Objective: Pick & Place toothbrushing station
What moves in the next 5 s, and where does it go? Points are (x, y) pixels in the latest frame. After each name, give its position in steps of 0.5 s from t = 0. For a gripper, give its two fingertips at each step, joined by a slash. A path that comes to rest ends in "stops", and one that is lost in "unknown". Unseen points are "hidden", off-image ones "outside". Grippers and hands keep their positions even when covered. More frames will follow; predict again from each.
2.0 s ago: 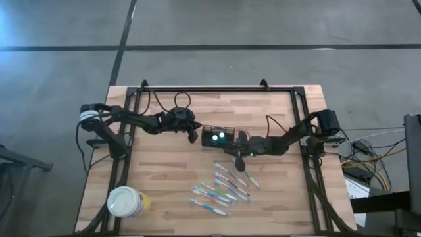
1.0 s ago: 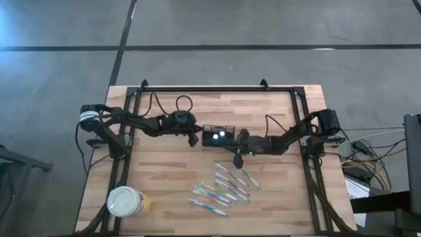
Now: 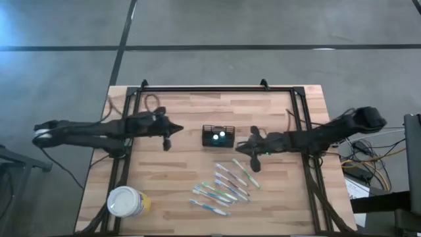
green and white toothbrush: (247, 174) (247, 174) (247, 174) (247, 174) (247, 174) (247, 174) (248, 170) (251, 156) (259, 143) (267, 139) (268, 140)
robot's left gripper: (183, 125)/(183, 125) (168, 129)/(168, 129) (167, 133)/(167, 133) stops
robot's right gripper: (236, 151)/(236, 150) (253, 152)/(253, 152) (258, 156)/(258, 156) (256, 168)/(257, 166) (244, 172)/(248, 164) (243, 173)/(247, 166) (245, 169)/(245, 168) (240, 155)/(240, 154) (257, 141)/(257, 141) (266, 141)/(266, 140) (267, 141)/(267, 141)

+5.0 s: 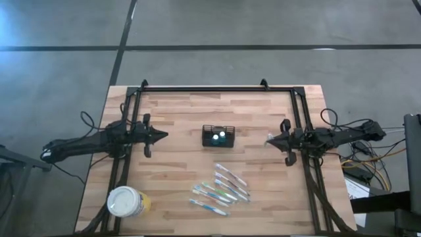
green and white toothbrush: (268, 140) (268, 132) (245, 126) (237, 125) (230, 125) (229, 126) (227, 129) stops
robot's right gripper: (267, 141)/(267, 141) (269, 131)/(269, 131) (245, 121)/(245, 121) (235, 119)/(235, 119) (231, 121)/(231, 121) (228, 123)/(228, 123) (226, 126)/(226, 126) (226, 127)/(226, 126) (226, 127)/(228, 121) (242, 128)/(243, 121) (268, 124)/(268, 124)

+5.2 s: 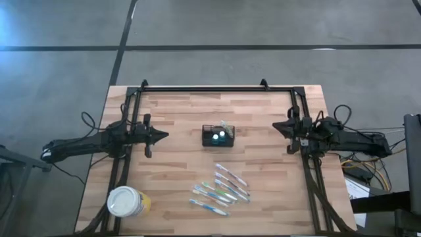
pink and white toothbrush: (232, 174) (232, 174) (232, 174) (232, 174) (232, 174) (232, 174) (232, 174) (232, 171) (228, 158) (220, 143) (207, 138)
robot's left gripper: (169, 134)/(169, 135) (169, 134)/(169, 135) (169, 134)/(169, 135) (169, 134)/(169, 135) (169, 134)/(169, 135) (169, 135)/(169, 135) (169, 135)/(169, 135) (169, 135)/(169, 135) (169, 134)/(169, 135) (164, 127)/(164, 127) (173, 122)/(172, 127)
robot's right gripper: (273, 125)/(273, 125) (269, 130)/(269, 130) (260, 140)/(260, 140) (237, 162)/(237, 162) (230, 175)/(231, 168) (231, 177)/(233, 170) (233, 177)/(235, 171) (232, 174)/(232, 173) (230, 160)/(230, 160) (227, 142)/(227, 142) (208, 138)/(208, 138)

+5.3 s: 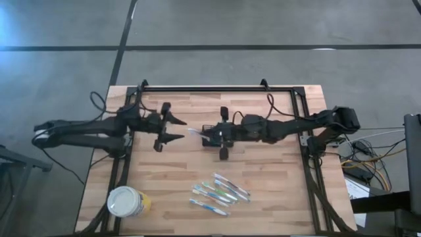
pink and white toothbrush: (199, 134) (197, 132) (197, 131) (195, 131) (178, 128) (151, 128) (154, 132) (155, 132) (154, 127) (169, 117) (194, 118)
robot's left gripper: (183, 122)/(181, 134) (194, 122)/(190, 135) (197, 121)/(194, 131) (196, 126)/(195, 128) (181, 123)/(181, 124) (153, 126)/(153, 127) (155, 130)/(155, 131) (159, 131)/(159, 132) (160, 127)/(160, 128) (169, 113)/(169, 114) (199, 112)/(199, 113)
robot's right gripper: (201, 133)/(201, 133) (200, 128)/(200, 128) (200, 128)/(200, 128) (200, 128)/(200, 128) (222, 124)/(222, 119) (259, 129)/(259, 129) (271, 131)/(271, 131) (273, 132)/(273, 132) (270, 134)/(270, 134) stops

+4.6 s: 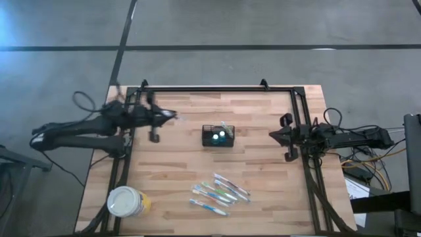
pink and white toothbrush: (172, 115) (200, 118) (207, 122) (209, 126) (210, 129) (209, 130) stops
robot's left gripper: (178, 113)/(178, 114) (201, 111)/(201, 112) (209, 116)/(209, 117) (213, 120)/(213, 121) (215, 124)/(215, 125) (215, 125)/(215, 127) (214, 119)/(214, 128) (209, 113)/(208, 128) (174, 106)/(172, 123) (160, 122)/(160, 122) (165, 128)/(165, 128)

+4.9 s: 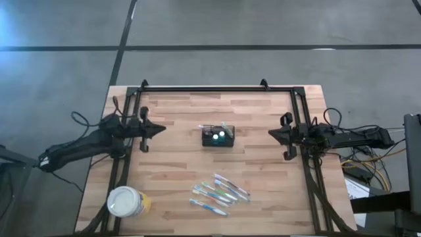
dark red and white toothbrush: (232, 184) (232, 184) (232, 184) (232, 184) (232, 184) (233, 184) (233, 184) (232, 181) (232, 171) (245, 145) (258, 141)
robot's right gripper: (269, 132)/(269, 132) (267, 126)/(267, 126) (259, 135)/(259, 135) (241, 160)/(241, 160) (232, 181)/(233, 174) (229, 187)/(230, 179) (232, 187)/(234, 179) (233, 183)/(233, 180) (227, 174)/(227, 174) (241, 145)/(241, 144) (258, 143)/(257, 143)

